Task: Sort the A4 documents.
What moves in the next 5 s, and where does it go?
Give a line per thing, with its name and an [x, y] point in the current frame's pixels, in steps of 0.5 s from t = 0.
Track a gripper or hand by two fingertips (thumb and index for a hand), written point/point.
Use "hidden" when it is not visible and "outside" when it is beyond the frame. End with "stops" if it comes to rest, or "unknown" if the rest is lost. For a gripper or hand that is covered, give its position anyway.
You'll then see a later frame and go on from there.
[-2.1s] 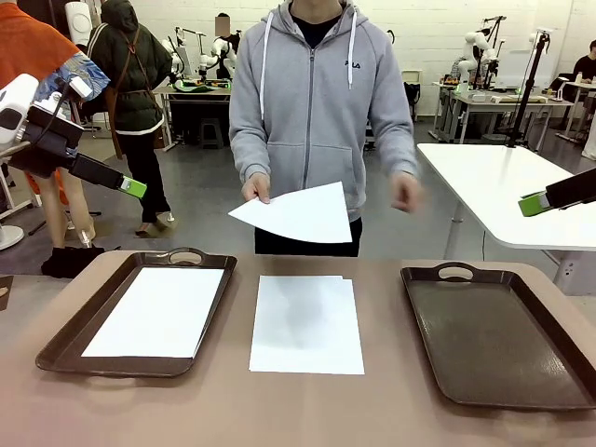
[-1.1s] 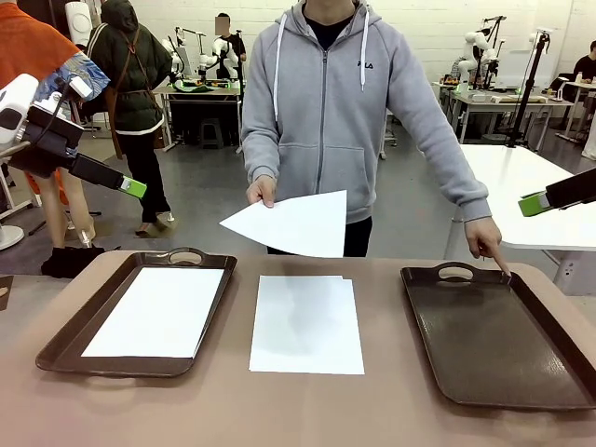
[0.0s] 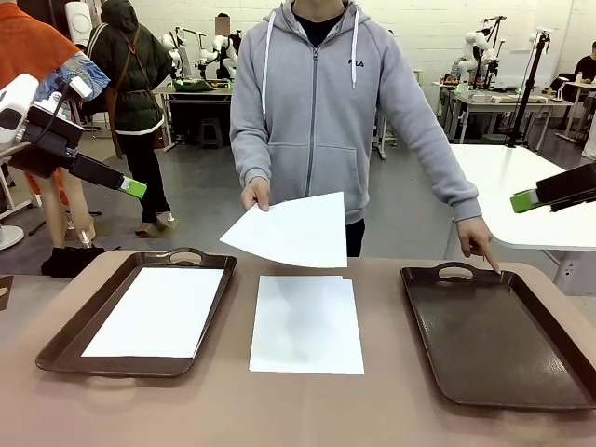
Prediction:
hand on the left: [265, 210]/[258, 212] [266, 213]/[260, 216] [268, 215]/[261, 217] [267, 214]/[260, 217] [267, 214]/[260, 216] [268, 213]/[260, 216] [269, 212]/[261, 216] [267, 212]/[260, 215] [266, 211]/[260, 214] [262, 211]/[265, 211] [256, 210]/[272, 206]
robot's right gripper: [544, 209]/[509, 207] [459, 247]/[429, 227] [396, 234]/[381, 200] [365, 260]/[353, 225] [347, 253]/[338, 216] [336, 248]/[333, 208] [331, 241]/[330, 212] [328, 232]/[328, 223] [328, 230]/[328, 229] [328, 235]/[328, 234] [327, 235]/[327, 234]

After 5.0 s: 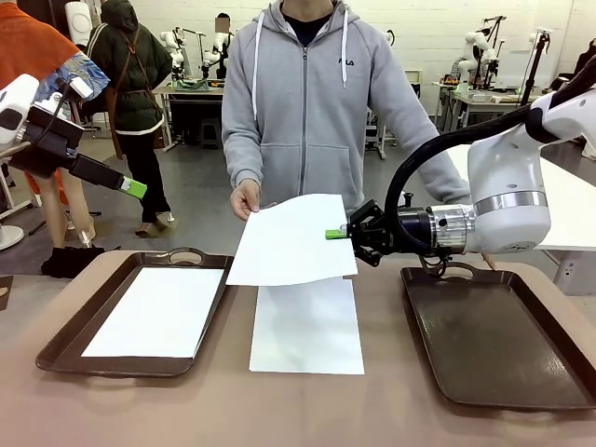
white A4 sheet: [293, 240] [294, 250] [297, 250] [301, 255] [304, 259] [309, 258] [322, 260] [362, 264] [420, 269] [438, 270] [438, 272]
hand on the left: [256, 210]/[272, 206] [253, 210]/[272, 206] [254, 213]/[273, 209] [251, 230]/[258, 229] [249, 246]/[244, 250] stops
robot's right gripper: [327, 235]/[327, 234] [326, 235]/[326, 234] [327, 234]/[327, 234] [327, 234]/[327, 234] [327, 234]/[327, 234] [327, 235]/[327, 234] [334, 238]/[334, 238] [376, 241]/[376, 241] [434, 248]/[434, 248] [451, 247]/[451, 246] [451, 248]/[451, 247]

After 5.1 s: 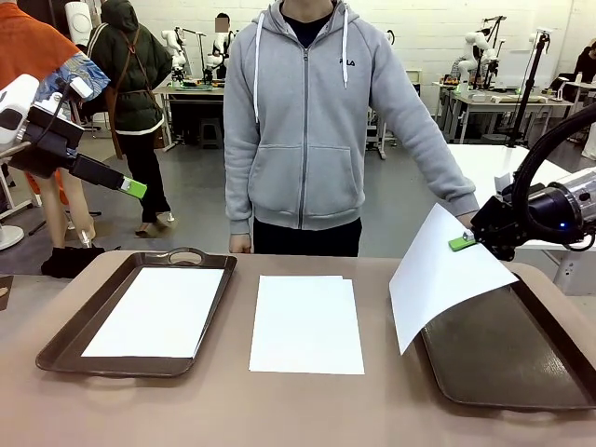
white A4 sheet: [438, 272] [447, 285] [452, 312] [462, 316] [471, 321] [474, 327] [474, 329] [476, 329] [478, 330] stops
hand on the right: [469, 250]/[498, 267] [468, 249]/[498, 266] [467, 247]/[497, 264] [465, 249]/[495, 264] [464, 250]/[495, 266] [466, 251]/[497, 267] [467, 251]/[498, 267] [467, 250]/[498, 266] [467, 250]/[498, 265] [464, 250]/[495, 265] [445, 235]/[462, 243]
robot's right gripper: [452, 251]/[452, 250] [460, 263]/[460, 262] [473, 290]/[473, 290] [490, 302]/[490, 301] [498, 311]/[498, 311] [505, 311]/[505, 311] [497, 315]/[497, 315] [506, 310]/[505, 310] [508, 317]/[508, 316] [513, 317]/[506, 312] [524, 320]/[501, 306]

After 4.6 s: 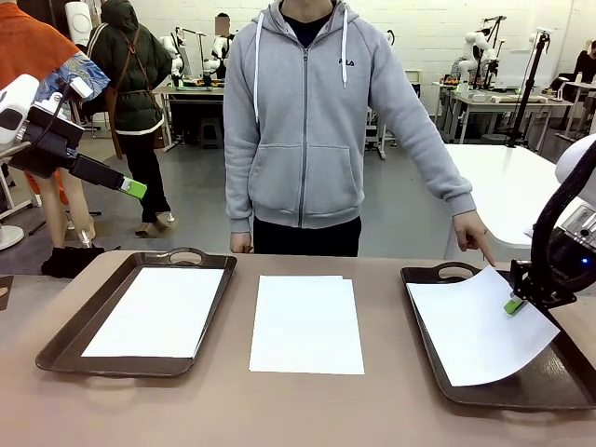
hand on the right: [463, 250]/[495, 265] [441, 231]/[454, 237] [414, 237]/[426, 244] [388, 244]/[397, 250] [362, 250]/[369, 256] stops
robot's right gripper: [515, 317]/[504, 311] [527, 320]/[502, 304] [553, 321]/[512, 298] [554, 322]/[512, 298] [554, 322]/[512, 298] [554, 322]/[512, 298] [554, 322]/[512, 298] [554, 322]/[512, 298] [562, 314]/[519, 293] [577, 264]/[528, 259] [559, 220]/[519, 223]

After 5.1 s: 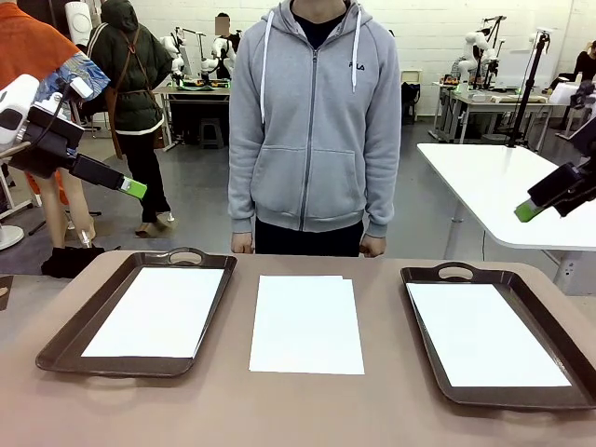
white A4 sheet: [302, 321] [302, 321] [302, 321] [302, 321] [302, 321] [301, 321] [298, 319] [302, 270] [306, 221] [309, 209] [312, 206]
hand on the left: [251, 249]/[246, 253] [251, 249]/[246, 253] [250, 249]/[245, 253] [251, 224]/[248, 232] [268, 210]/[264, 218] [280, 274]/[252, 283] [266, 283]/[255, 280] [269, 245]/[260, 245] [272, 207]/[265, 209] [274, 197]/[268, 201] [276, 195]/[271, 200]
hand on the right: [361, 250]/[368, 256] [362, 250]/[369, 256] [363, 251]/[370, 257] [360, 243]/[363, 252] [344, 222]/[341, 238] [326, 217]/[325, 232] [333, 215]/[332, 231] [336, 207]/[339, 221] [338, 198]/[347, 211] [339, 197]/[349, 208] [339, 198]/[350, 206]
robot's right gripper: [557, 212]/[520, 216] [535, 194]/[511, 203] [516, 185]/[496, 191] [511, 189]/[491, 195] stops

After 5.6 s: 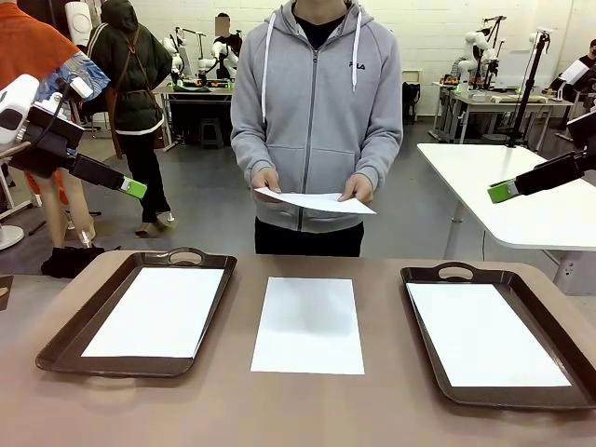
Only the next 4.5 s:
white A4 sheet: [315, 202] [313, 207] [321, 205] [315, 219] [315, 220] [308, 222] [301, 221] [304, 220] [307, 220] [311, 219]
hand on the left: [278, 192]/[274, 199] [277, 193]/[271, 199] [267, 186]/[265, 196] [186, 234]/[164, 252] [180, 234]/[155, 251] [174, 237]/[146, 252] [174, 239]/[146, 254] stops
hand on the right: [340, 199]/[351, 205] [340, 199]/[351, 205] [345, 201]/[355, 207] [350, 213]/[362, 216] [352, 214]/[364, 217] [345, 214]/[357, 218] [338, 215]/[352, 218] [340, 213]/[354, 217] stops
robot's left gripper: [143, 192]/[129, 184] [143, 192]/[129, 184] [143, 192]/[129, 184] [143, 192]/[129, 184] [143, 192]/[129, 184] [143, 192]/[129, 184] [143, 192]/[129, 184] [159, 185]/[142, 189] [193, 189]/[175, 213] [227, 194]/[216, 225]

